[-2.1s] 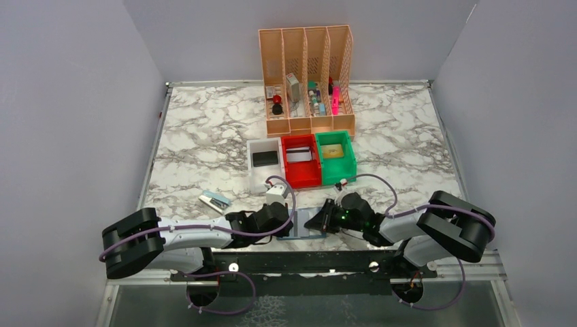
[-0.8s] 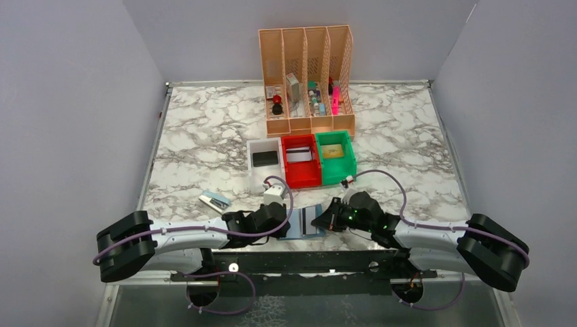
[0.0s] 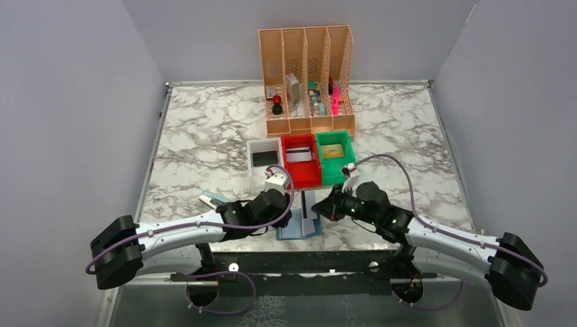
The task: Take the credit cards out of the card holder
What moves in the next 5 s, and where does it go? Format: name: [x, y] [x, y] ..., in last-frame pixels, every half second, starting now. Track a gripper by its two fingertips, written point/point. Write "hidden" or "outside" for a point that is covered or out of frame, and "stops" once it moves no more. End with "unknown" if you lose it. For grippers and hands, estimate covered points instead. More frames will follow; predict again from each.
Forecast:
silver card with black stripe: [308, 204] [308, 176] hidden hidden hidden hidden [298, 154] stops
robot's left gripper: [283, 211]/[291, 214] [264, 197]/[278, 199] [238, 171]/[265, 169] [231, 179]/[258, 179] stops
robot's right gripper: [313, 207]/[313, 207] [310, 172]/[310, 172] [301, 157]/[301, 157] [299, 152]/[299, 152] [298, 157]/[299, 153] [299, 148]/[303, 144] [292, 195]/[295, 193] [286, 228]/[291, 224] [285, 230]/[296, 224] [287, 225]/[291, 223] [288, 223]/[288, 223]

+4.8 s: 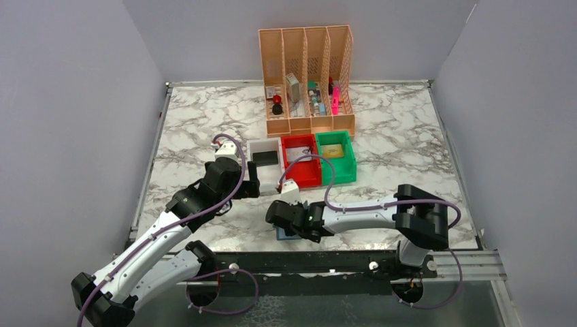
blue card holder: [295, 224] [297, 225] [301, 220] [304, 219] [306, 219] [307, 219] stops
robot's left gripper: [231, 181]/[258, 182] [250, 187]/[274, 191] [277, 204]/[294, 210] [291, 216]/[308, 222] [298, 218]/[312, 221] [300, 220]/[314, 223] [309, 217]/[319, 220] [321, 218]/[327, 220] [322, 223]/[328, 225] [310, 220]/[317, 222] [295, 219]/[301, 221]
robot's right gripper: [288, 224]/[288, 223] [294, 223]/[294, 223] [301, 219]/[301, 219] [303, 218]/[303, 218] [304, 219]/[304, 219] [305, 220]/[306, 220] [312, 217]/[316, 217] [333, 212]/[335, 213] [329, 217]/[331, 217] [318, 215]/[320, 215] [308, 223]/[316, 220]

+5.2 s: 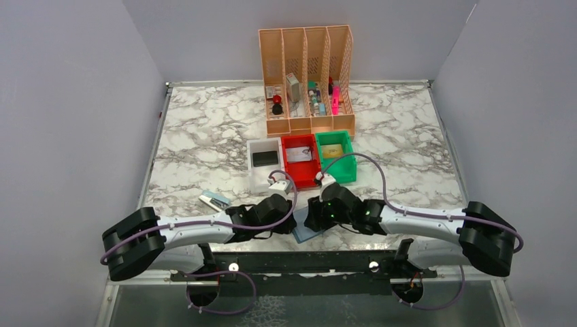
robot's left gripper: [291, 222]/[296, 223] [284, 225]/[288, 226] [283, 225]/[287, 226] [286, 219]/[293, 220] [299, 214]/[310, 216] [298, 218]/[300, 218] [306, 217]/[306, 217] [312, 218]/[312, 218] [320, 222]/[320, 222] [313, 216]/[313, 216] [302, 217]/[303, 217]
robot's right gripper: [305, 223]/[314, 219] [298, 229]/[312, 221] [301, 224]/[308, 221] [305, 225]/[308, 224] [306, 225]/[309, 225] [306, 226]/[309, 225] [304, 226]/[310, 225] [310, 219]/[320, 219] [318, 217]/[322, 216] [312, 225]/[316, 224] [307, 225]/[311, 224]

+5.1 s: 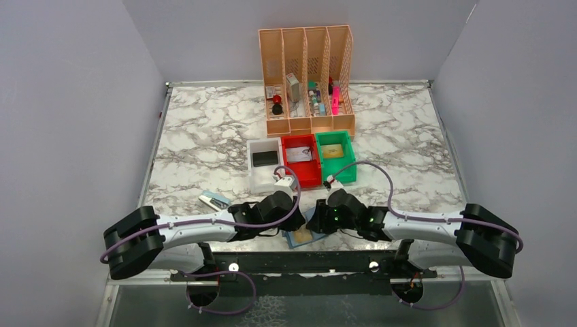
robot's left gripper: [302, 220]/[305, 220] [297, 229]/[301, 230] [296, 229]/[301, 230] [293, 230]/[297, 231] [290, 231]/[294, 233] [291, 232]/[291, 232] [289, 227]/[290, 227] [297, 220]/[301, 221] [295, 225]/[299, 226] stops

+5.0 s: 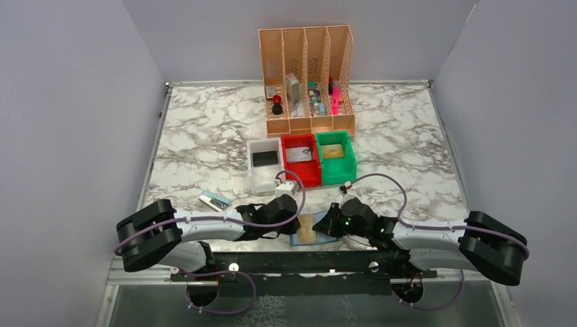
robot's left gripper: [298, 225]/[299, 225] [299, 224]/[300, 224] [299, 224]/[300, 224] [298, 224]/[301, 224] [301, 221]/[306, 222] [300, 230]/[304, 231] [302, 230]/[304, 231] [299, 230]/[301, 230] [299, 225]/[303, 226] [306, 228]/[309, 230] [310, 230]/[311, 230]

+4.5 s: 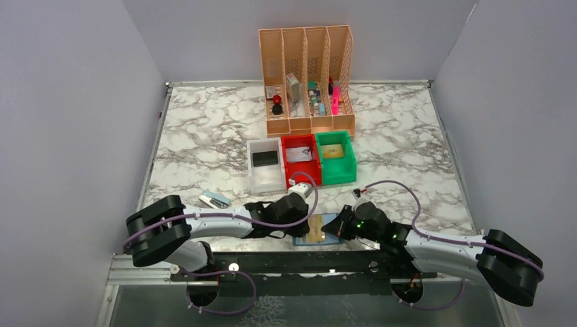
gold card: [316, 229] [317, 229] [317, 229] [318, 228] [325, 223] [332, 205] [337, 181] [333, 158] hidden hidden hidden
robot's left gripper: [306, 228]/[309, 230] [310, 230]/[311, 230] [311, 230]/[312, 230] [310, 230]/[311, 230] [306, 230]/[308, 231] [292, 214]/[306, 220] [248, 184]/[272, 187] [242, 182]/[268, 187] [236, 179]/[264, 183] stops
robot's right gripper: [323, 228]/[323, 228] [322, 228]/[323, 229] [318, 229]/[320, 229] [320, 228]/[321, 228] [327, 223]/[327, 223] [332, 215]/[332, 215] [341, 183]/[341, 183] [342, 154]/[342, 154] [344, 144]/[344, 144] [338, 151]/[338, 151] [336, 144]/[336, 144]

